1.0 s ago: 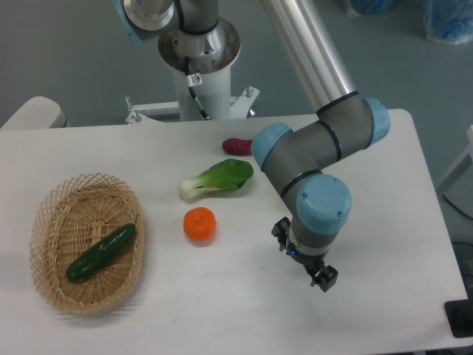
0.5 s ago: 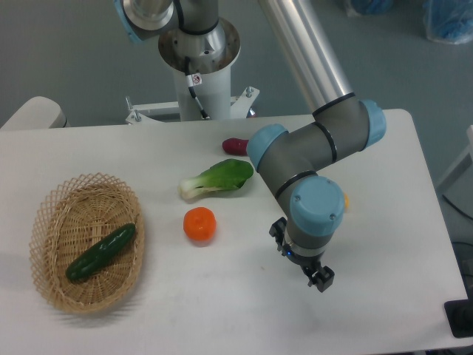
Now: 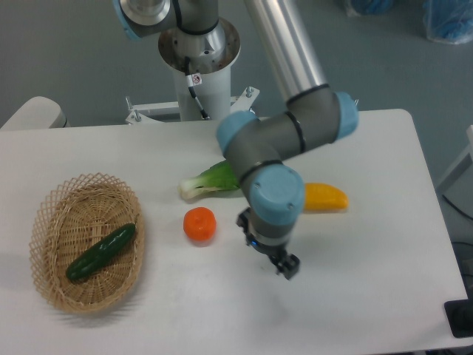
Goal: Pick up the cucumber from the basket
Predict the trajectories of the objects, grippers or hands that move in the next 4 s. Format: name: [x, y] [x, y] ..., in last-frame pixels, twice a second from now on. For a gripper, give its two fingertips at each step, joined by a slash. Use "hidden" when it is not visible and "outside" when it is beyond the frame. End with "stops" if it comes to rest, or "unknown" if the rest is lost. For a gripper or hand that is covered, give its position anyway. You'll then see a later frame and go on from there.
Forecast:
dark green cucumber: [101, 252] [101, 252] [101, 252] [101, 252] [101, 253] [99, 254] [124, 258] [184, 265] [243, 272]
gripper: [282, 272]/[253, 241] [214, 244]/[187, 215] [160, 236]/[130, 210] [133, 250]/[101, 228] [123, 253]/[93, 231] [108, 249]/[106, 248] [115, 244]/[113, 244] [162, 251]/[160, 250] [248, 264]/[247, 262]

